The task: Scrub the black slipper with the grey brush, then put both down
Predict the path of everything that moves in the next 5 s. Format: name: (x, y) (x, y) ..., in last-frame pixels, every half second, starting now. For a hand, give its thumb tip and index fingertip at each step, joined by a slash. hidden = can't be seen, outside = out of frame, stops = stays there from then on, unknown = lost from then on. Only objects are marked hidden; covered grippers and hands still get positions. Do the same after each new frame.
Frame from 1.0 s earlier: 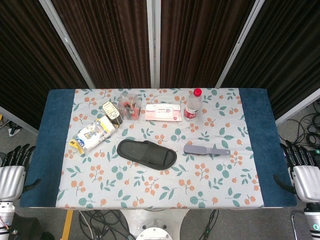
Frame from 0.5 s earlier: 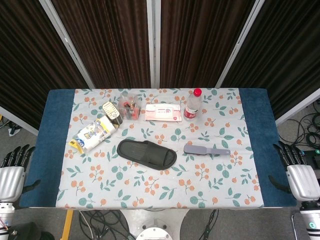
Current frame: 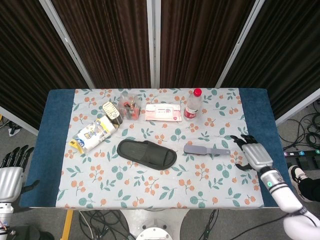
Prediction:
grey brush: (207, 151) (207, 151) (207, 151) (206, 151) (205, 150) (205, 145) (201, 138) (191, 143) (179, 149) (168, 150) (167, 148)
left robot hand: (39, 181)/(34, 148) (40, 179)/(34, 146) (38, 180)/(32, 147) (38, 180)/(31, 148) (37, 181)/(30, 149) (54, 166)/(53, 137) (104, 162)/(117, 133) (121, 159)/(136, 135) (124, 159)/(138, 138) stops
right robot hand: (236, 164)/(230, 136) (219, 158)/(214, 141) (214, 159)/(212, 146) (211, 160)/(210, 148) (208, 155)/(209, 147) (209, 148)/(210, 140) (206, 142)/(206, 134) (196, 145)/(195, 138) (185, 151)/(184, 144) (176, 151)/(172, 144) (175, 149)/(171, 142)

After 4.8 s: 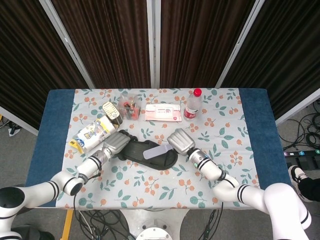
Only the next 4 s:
grey brush: (166, 149) (168, 148) (170, 153) (167, 149) (174, 150) (187, 150) (203, 145) (203, 149) (202, 149)
left robot hand: (125, 159)/(138, 140) (125, 159)/(138, 140) (125, 160)/(138, 140) (125, 160)/(138, 140) (125, 159)/(138, 138) (124, 158)/(138, 134) (117, 151)/(127, 122) (111, 151)/(122, 122) (65, 150)/(65, 118)
right robot hand: (174, 149)/(170, 143) (176, 149)/(172, 142) (178, 153)/(174, 146) (175, 150)/(172, 143) (182, 151)/(179, 144) (194, 152)/(190, 144) (210, 148)/(206, 139) (213, 155)/(201, 130) (254, 152)/(253, 121)

